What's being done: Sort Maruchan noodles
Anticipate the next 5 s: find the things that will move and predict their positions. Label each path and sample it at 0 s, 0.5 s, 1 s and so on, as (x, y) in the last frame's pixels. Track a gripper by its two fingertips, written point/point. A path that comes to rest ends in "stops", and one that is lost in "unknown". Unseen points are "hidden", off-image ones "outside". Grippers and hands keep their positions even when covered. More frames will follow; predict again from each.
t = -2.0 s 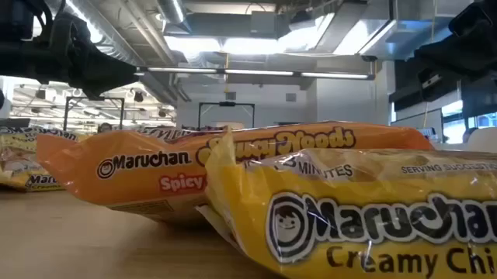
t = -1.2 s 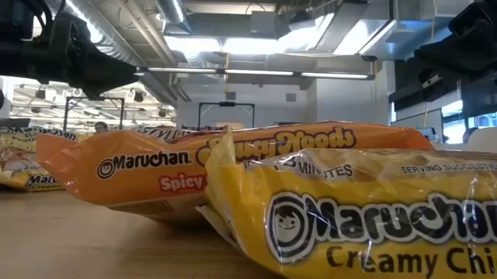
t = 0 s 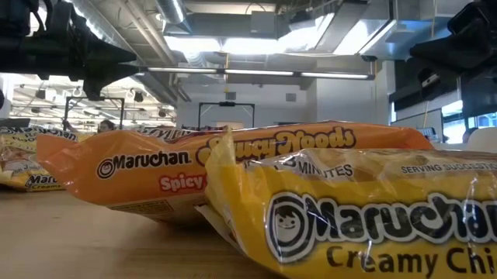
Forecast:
robot's left gripper: (137, 69)/(136, 58) (140, 51)/(136, 39) (150, 65)/(148, 54) (152, 67)/(152, 59) (153, 63)/(153, 55) (157, 65)/(158, 57) (165, 32)/(166, 26) stops
robot's right gripper: (413, 50)/(412, 51) (393, 60)/(392, 61) (360, 77)/(360, 78) (329, 102)/(329, 102) (285, 103)/(291, 112) (262, 85)/(270, 100) (240, 119)/(251, 128) (236, 151)/(245, 161) (237, 157)/(243, 174) (239, 159)/(241, 172) (239, 157)/(239, 162)

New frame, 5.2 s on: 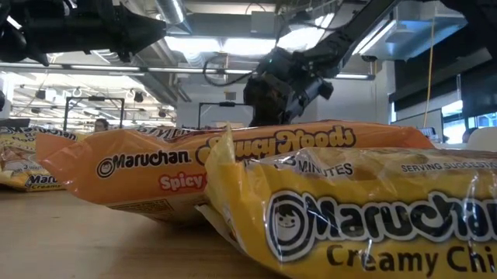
red Saucy Noods packet: hidden (273, 109) (330, 83) (331, 75) (318, 71) (305, 67) (296, 65) (295, 66) (295, 66) (296, 66) (307, 66)
robot's left gripper: (166, 32)/(166, 25) (166, 32)/(166, 25) (168, 36)/(168, 29) (198, 49)/(198, 42) (242, 60)/(243, 50) (276, 74)/(279, 60) (290, 77)/(294, 67) (290, 76)/(293, 70) (287, 82)/(290, 78) (288, 81)/(291, 77) (272, 82)/(275, 75)
robot's right gripper: (240, 144)/(240, 148) (271, 100)/(270, 104) (328, 74)/(328, 76) (325, 52)/(324, 56) (310, 62)/(309, 65) (304, 54)/(302, 56) (293, 55)/(292, 57) (306, 34)/(304, 47) (294, 47)/(292, 62) (288, 66)/(286, 73) (300, 62)/(298, 65)

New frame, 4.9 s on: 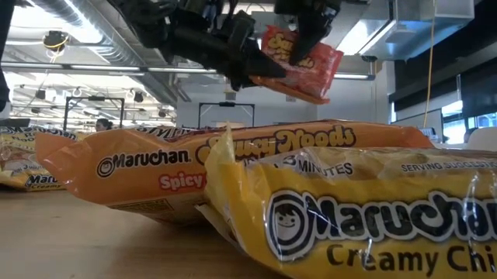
red Saucy Noods packet: (297, 65) (346, 67) (329, 102) (328, 129) (338, 131) (354, 112) (385, 111) (383, 125) (380, 139) (375, 137) (371, 135)
robot's left gripper: (282, 81)/(285, 75) (236, 109)/(237, 106) (238, 112)/(239, 109) (238, 112)/(239, 109) (238, 112)/(239, 108) (238, 112)/(239, 108) (239, 111)/(240, 107) (241, 107)/(242, 103) stops
robot's right gripper: (292, 65)/(291, 68) (339, 70)/(339, 70) (322, 104)/(323, 104) (321, 129)/(322, 129) (335, 136)/(335, 134) (345, 105)/(345, 104) (385, 117)/(384, 116) (385, 138)/(384, 137) (373, 144)/(373, 143) (391, 143)/(391, 144) (368, 141)/(367, 141)

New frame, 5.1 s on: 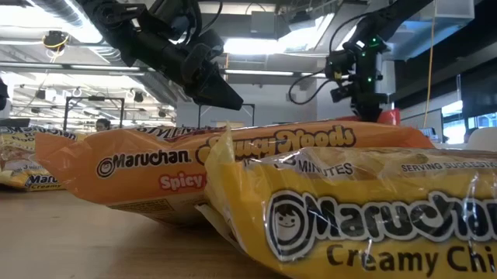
robot's left gripper: (241, 107)/(242, 103) (241, 107)/(242, 103) (241, 107)/(243, 103) (241, 107)/(243, 103) (242, 106)/(243, 102) (242, 106)/(243, 102) (242, 106)/(243, 102) (242, 107)/(243, 103) (242, 106)/(243, 102) (232, 116)/(238, 114) (226, 132)/(233, 129)
robot's right gripper: (365, 138)/(364, 138) (348, 144)/(346, 143) (357, 148)/(356, 147) (351, 157)/(350, 156) (347, 157)/(345, 153) (338, 154)/(337, 150) (340, 154)/(340, 148) (348, 134)/(350, 134) (336, 110)/(339, 117) (286, 112)/(292, 116) (285, 139)/(298, 148)

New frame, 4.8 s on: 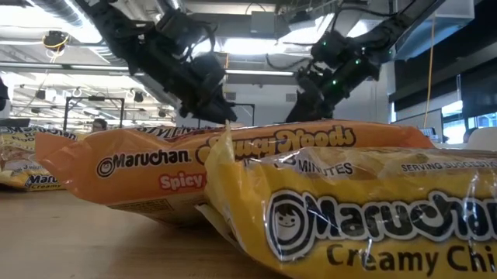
red Saucy Noods packet: hidden hidden hidden hidden hidden hidden hidden (266, 115) (259, 91) (252, 74) (248, 77)
red Saucy Noods packet: hidden hidden hidden hidden hidden hidden hidden (266, 115) (259, 91) (252, 74) (248, 77)
robot's left gripper: (230, 123)/(236, 120) (225, 153)/(231, 152) (228, 167)/(235, 167) (233, 169)/(240, 169) (239, 165)/(244, 166) (238, 161)/(244, 162) (231, 119)/(234, 118) (231, 91)/(232, 83) (230, 97)/(231, 83) (235, 89)/(235, 72) (236, 85)/(237, 74)
robot's right gripper: (284, 126)/(293, 133) (279, 148)/(291, 158) (269, 155)/(280, 165) (260, 144)/(264, 156) (259, 149)/(261, 154) (262, 144)/(262, 145) (275, 116)/(275, 116) (270, 106)/(270, 106) (273, 85)/(273, 85) (257, 64)/(257, 64) (250, 58)/(250, 59)

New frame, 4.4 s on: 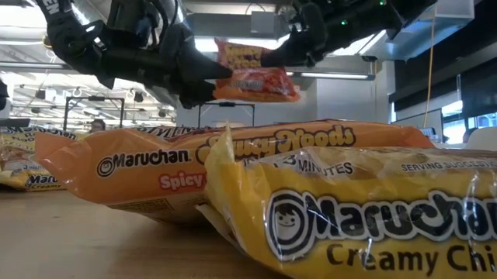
red Saucy Noods packet: (253, 73) (249, 76) (244, 79) (241, 83) (240, 85) stops
red Saucy Noods packet: (253, 73) (249, 76) (244, 79) (241, 83) (240, 85) stops
robot's left gripper: (233, 92)/(233, 75) (236, 86)/(238, 73) (236, 84)/(237, 77) (234, 93)/(234, 90) (232, 98)/(232, 96) (232, 99)/(232, 98) (232, 99)/(232, 97) (232, 98)/(232, 97) (234, 93)/(233, 92) stops
robot's right gripper: (261, 65)/(261, 65) (250, 59)/(251, 59) (254, 54)/(256, 60) (262, 9)/(266, 27) (235, 40)/(239, 54) (236, 82)/(239, 90) (242, 62)/(245, 70) (234, 78)/(237, 88) (238, 70)/(242, 78) (236, 82)/(240, 91) (232, 90)/(236, 96)

